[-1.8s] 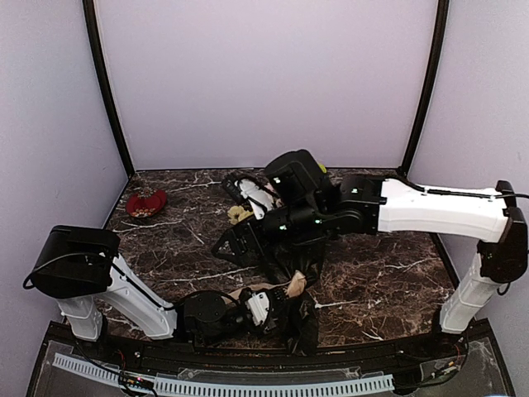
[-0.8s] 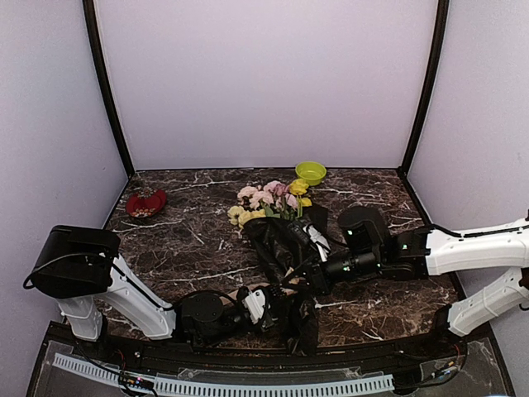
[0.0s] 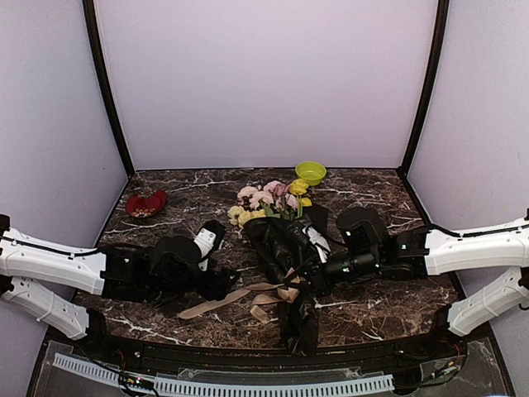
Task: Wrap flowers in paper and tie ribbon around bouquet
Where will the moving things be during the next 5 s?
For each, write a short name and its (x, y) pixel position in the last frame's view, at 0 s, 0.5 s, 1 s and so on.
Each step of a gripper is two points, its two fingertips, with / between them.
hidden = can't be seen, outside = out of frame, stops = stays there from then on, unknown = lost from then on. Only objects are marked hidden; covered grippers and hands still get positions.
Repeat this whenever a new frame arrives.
tan ribbon: (256, 298) (256, 298) (256, 298) (275, 293) (293, 296) (295, 299) stops
robot's left gripper: (220, 264)/(241, 276) (174, 311)/(197, 318) (193, 316)/(193, 316) (267, 301)/(267, 301) (364, 303)/(364, 303) (372, 303)/(374, 313) (330, 286)/(335, 310) (280, 266)/(293, 285) (293, 274)/(293, 274) (288, 275)/(288, 275) (288, 275)/(288, 275)
robot's right gripper: (285, 282)/(285, 282) (280, 285)/(280, 285) (279, 286)/(279, 286) (277, 261)/(277, 261) (279, 258)/(279, 258) (284, 261)/(284, 261) (284, 264)/(284, 264) (279, 260)/(279, 260) (277, 264)/(281, 260) (293, 269)/(299, 266) (296, 281)/(296, 281)

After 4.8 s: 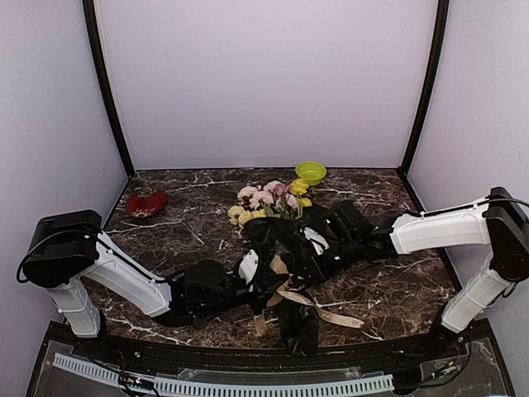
robot's left gripper: (288, 275)/(288, 275) (288, 276)/(288, 276) (294, 271)/(294, 271) (293, 273)/(293, 273) (292, 273)/(292, 273) (293, 273)/(293, 273) (293, 272)/(293, 272) (292, 272)/(292, 272) (289, 272)/(289, 272) (290, 270)/(290, 270) (274, 264)/(281, 267)
robot's right gripper: (293, 280)/(299, 277) (298, 279)/(298, 279) (302, 293)/(305, 291) (302, 274)/(307, 270) (302, 283)/(304, 280) (300, 272)/(304, 268) (302, 281)/(305, 277) (299, 290)/(302, 287) (297, 292)/(299, 290) (297, 281)/(300, 277) (292, 286)/(294, 283)

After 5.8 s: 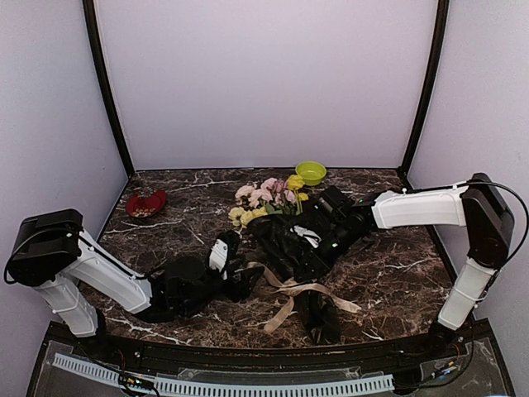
robot's left gripper: (248, 257)/(264, 269) (281, 269)/(291, 296) (289, 274)/(295, 294) (295, 280)/(297, 285) (292, 274)/(292, 274) (291, 272)/(291, 272) (291, 271)/(291, 271) (291, 271)/(291, 271) (291, 271)/(291, 271) (291, 271)/(292, 273) (278, 262)/(287, 290)
robot's right gripper: (297, 279)/(299, 277) (300, 280)/(301, 280) (300, 280)/(300, 280) (299, 281)/(299, 281) (297, 282)/(299, 280) (296, 266)/(299, 264) (298, 268)/(301, 266) (297, 277)/(300, 274) (295, 275)/(298, 273) (297, 273)/(297, 273) (299, 271)/(299, 271)

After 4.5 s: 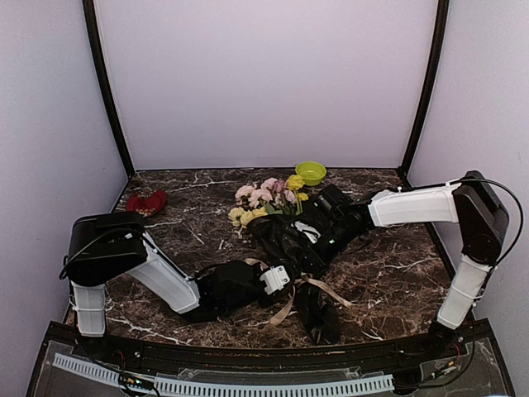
robot's left gripper: (290, 271)/(292, 275) (276, 264)/(284, 293) (250, 262)/(260, 291) (255, 268)/(258, 276) (256, 282)/(256, 282) (253, 290)/(253, 290) (247, 282)/(247, 282) (241, 281)/(241, 281) (234, 282)/(234, 282) (233, 280)/(233, 280) (233, 277)/(243, 293)
robot's right gripper: (297, 272)/(297, 272) (299, 271)/(299, 271) (300, 269)/(300, 269) (301, 266)/(301, 266) (308, 264)/(308, 264) (324, 269)/(324, 269) (331, 283)/(331, 283) (333, 288)/(333, 288) (332, 282)/(332, 282) (333, 287)/(333, 287) (332, 286)/(335, 286)

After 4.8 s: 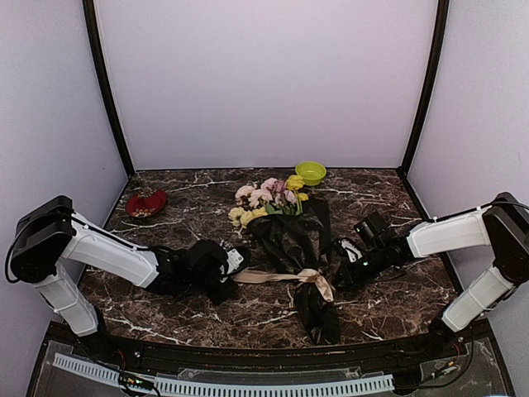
tan ribbon: (294, 280) (294, 281) (306, 284) (306, 284) (306, 284) (307, 284) (308, 284) (308, 284) (308, 284) (302, 285) (297, 285)
robot's left gripper: (231, 279)/(237, 287) (251, 272)/(259, 294) (313, 271)/(318, 285) (313, 274)/(316, 279) (306, 283)/(306, 283) (287, 293)/(288, 298) (312, 277)/(317, 287) (313, 277)/(315, 281) (304, 285)/(304, 285) (271, 299)/(271, 299) (254, 307)/(254, 307)
robot's right gripper: (332, 288)/(333, 288) (338, 272)/(346, 272) (325, 275)/(332, 274) (321, 287)/(324, 286) (322, 287)/(322, 287) (321, 289)/(321, 289) (321, 289)/(321, 289) (321, 289)/(321, 289) (320, 290)/(320, 290) (319, 290)/(320, 290) (319, 286)/(325, 284)

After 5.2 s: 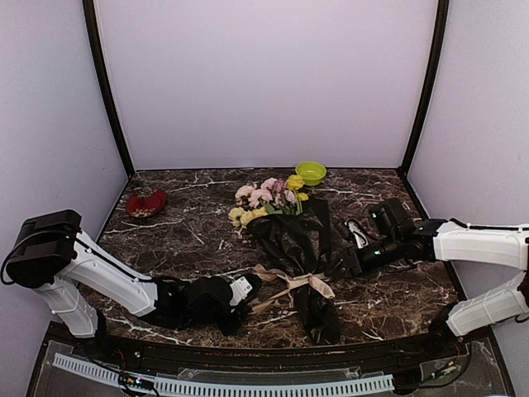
robot's left gripper: (250, 309)/(250, 309) (248, 313)/(248, 313) (245, 312)/(254, 327) (240, 268)/(253, 292) (252, 281)/(256, 308) (234, 261)/(243, 286) (253, 257)/(264, 282) (263, 257)/(272, 279) (264, 271)/(264, 271) (254, 273)/(254, 273) (250, 271)/(251, 273)
robot's right gripper: (326, 273)/(334, 273) (329, 267)/(340, 272) (325, 272)/(332, 276) (324, 276)/(331, 280) (326, 279)/(329, 281) (326, 278)/(328, 279) (325, 278)/(326, 279) (326, 279)/(326, 279) (328, 277)/(328, 277) (338, 280)/(338, 280) (341, 288)/(341, 288)

